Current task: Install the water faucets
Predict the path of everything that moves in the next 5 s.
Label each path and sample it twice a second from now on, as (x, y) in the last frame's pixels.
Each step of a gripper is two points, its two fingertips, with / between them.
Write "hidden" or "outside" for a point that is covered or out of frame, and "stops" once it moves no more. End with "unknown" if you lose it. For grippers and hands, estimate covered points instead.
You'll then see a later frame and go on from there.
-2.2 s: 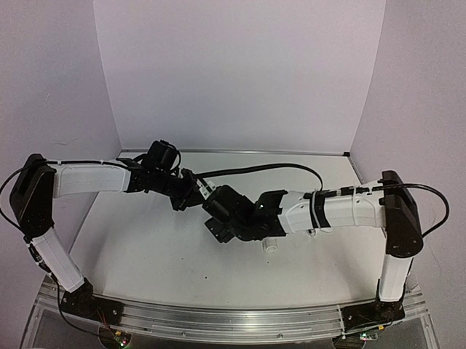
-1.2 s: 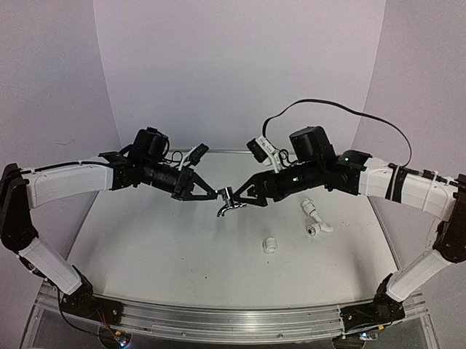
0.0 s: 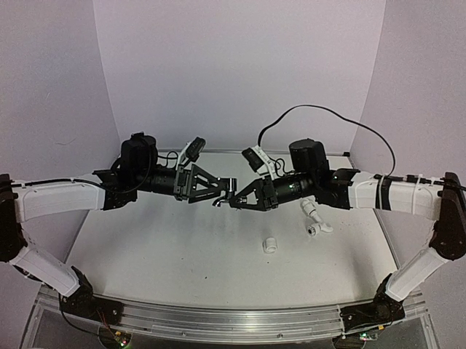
chrome lever faucet: (228, 191) (228, 191) (227, 189) (225, 187) (224, 186) (221, 184) (213, 179) (196, 178) (186, 187) stops
left gripper: (226, 185)/(224, 192) (237, 188)/(236, 192) (237, 185)/(235, 188) (234, 184)/(232, 188) (232, 185)/(230, 189) (227, 189)/(226, 191) (221, 186)/(220, 189) (206, 185)/(205, 186) (197, 195)/(196, 192) stops
right gripper: (229, 204)/(231, 200) (228, 204)/(230, 200) (230, 200)/(231, 196) (231, 199)/(231, 195) (230, 198)/(230, 194) (229, 197)/(228, 192) (231, 193)/(232, 188) (246, 198)/(244, 194) (266, 222)/(255, 220) (279, 241)/(262, 242) (273, 237)/(261, 237)

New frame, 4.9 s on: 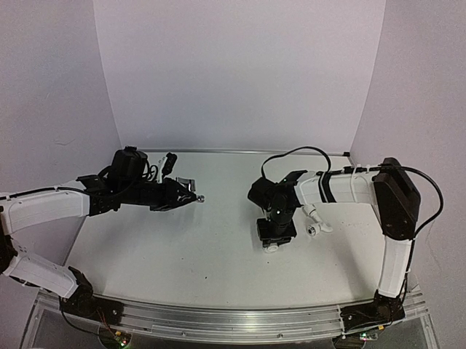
chrome lever faucet: (186, 190) (193, 179) (196, 152) (196, 128) (195, 122) (195, 124) (196, 123) (197, 120) (198, 122) (195, 123) (193, 120)
white plastic elbow fitting: (270, 245) (252, 204) (241, 176) (237, 147) (235, 127) (240, 126) (235, 130) (234, 124) (234, 122) (232, 125) (230, 125)
left gripper: (197, 198)/(196, 196) (201, 185)/(199, 190) (202, 157)/(202, 166) (203, 134)/(203, 144) (203, 125)/(203, 136) (205, 121)/(203, 135) (205, 119)/(204, 132) (206, 116)/(205, 130) (208, 117)/(207, 132) (206, 121)/(205, 135) (203, 122)/(203, 134)
right gripper: (278, 244)/(264, 246) (252, 209)/(248, 203) (241, 185)/(240, 169) (235, 160)/(237, 137) (233, 141)/(235, 117) (238, 138)/(240, 116) (235, 142)/(235, 121) (233, 135)/(234, 114) (232, 132)/(235, 113) (231, 134)/(231, 116) (229, 132)/(230, 116)

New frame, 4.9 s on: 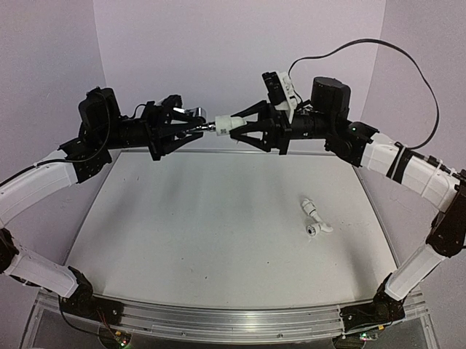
chrome lever faucet: (194, 121) (191, 119) (186, 116) (183, 123) (185, 132) (191, 150) (181, 160) (179, 160) (192, 157) stops
white plastic elbow fitting: (231, 125) (227, 124) (224, 126) (219, 130) (217, 131) (221, 148) (211, 160) (211, 163) (225, 163) stops
left gripper: (204, 122)/(203, 135) (200, 123)/(200, 132) (197, 124)/(197, 130) (193, 133)/(192, 128) (189, 139)/(191, 125) (192, 156)/(195, 140) (188, 168)/(187, 157) (189, 169)/(187, 166) (200, 161)/(199, 171) stops
right gripper: (229, 133)/(231, 116) (226, 129)/(229, 116) (223, 127)/(228, 119) (218, 130)/(222, 126) (217, 130)/(220, 128) (210, 136)/(216, 140) (226, 143)/(229, 143) (244, 162)/(244, 147) (246, 188)/(246, 145) (236, 183)/(240, 139) (223, 191)/(223, 151)

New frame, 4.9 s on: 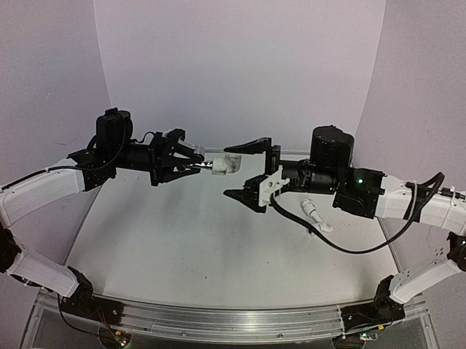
chrome lever faucet: (194, 158) (194, 159) (192, 158) (192, 159) (190, 157) (182, 161) (174, 161) (177, 160) (181, 161) (183, 161) (184, 163)
white plastic elbow fitting: (226, 164) (226, 165) (224, 165) (225, 166) (221, 170) (213, 172) (206, 169) (209, 169) (213, 172) (215, 175) (215, 176)
left gripper: (201, 160)/(200, 171) (201, 160)/(200, 172) (199, 160)/(198, 171) (199, 161)/(199, 173) (198, 162)/(197, 172) (190, 171)/(188, 171) (184, 174)/(182, 168) (187, 171)/(186, 169) (191, 170)/(190, 173) (193, 171)/(192, 174) (194, 171)/(193, 176)
right gripper: (224, 193)/(224, 150) (219, 186)/(219, 154) (215, 177)/(216, 154) (214, 179)/(215, 151) (211, 181)/(211, 158) (207, 176)/(207, 163) (221, 163)/(221, 157) (223, 165)/(223, 156) (212, 175)/(213, 161) (215, 180)/(218, 167) (222, 189)/(231, 166)

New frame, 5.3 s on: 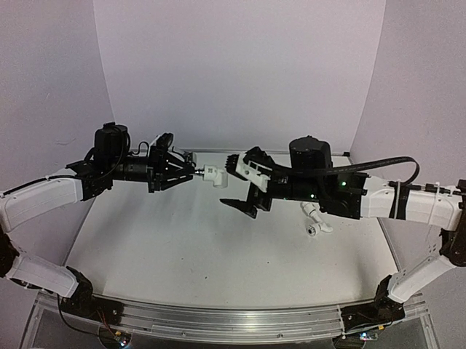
chrome lever faucet: (186, 164) (184, 162) (180, 157) (176, 154) (176, 155) (179, 160) (181, 164) (182, 168) (181, 171) (176, 173) (173, 174)
white plastic elbow fitting: (216, 176) (215, 174) (211, 171) (207, 170) (206, 170) (206, 176) (209, 177) (211, 178) (211, 179) (208, 179) (205, 180)
left gripper: (194, 169)/(193, 177) (193, 168)/(192, 175) (188, 168)/(187, 169) (183, 169)/(182, 165) (183, 167)/(182, 168) (185, 170)/(183, 174) (187, 173)/(185, 179) (189, 177)/(188, 184) (188, 182)/(187, 186) (183, 189)/(183, 187) (180, 194)/(180, 188)
right gripper: (220, 200)/(232, 161) (209, 185)/(216, 162) (212, 185)/(218, 166) (222, 189)/(232, 166) (210, 184)/(223, 160) (194, 181)/(203, 164) (199, 187)/(206, 160) (203, 194)/(211, 154) (206, 199)/(212, 160) (208, 204)/(210, 175) (211, 208)/(210, 188)

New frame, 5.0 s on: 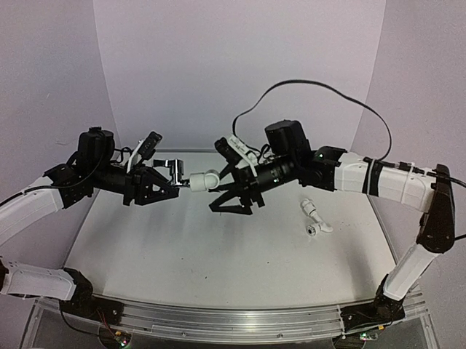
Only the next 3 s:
chrome lever faucet: (173, 174) (179, 172) (179, 177) (175, 176) (191, 184) (240, 208) (268, 225)
white plastic elbow fitting: (205, 180) (208, 176) (211, 184) (207, 181) (219, 184) (259, 211) (278, 235)
left gripper: (179, 195)/(179, 188) (187, 184)/(186, 188) (186, 191)/(185, 193) (182, 194)/(182, 188) (181, 193)/(181, 185) (177, 189)/(175, 184) (171, 172)/(169, 167)
right gripper: (210, 208)/(208, 190) (223, 201)/(235, 168) (200, 193)/(206, 173) (195, 190)/(199, 172) (209, 191)/(213, 177) (249, 215)/(248, 206) (279, 224)/(272, 215)

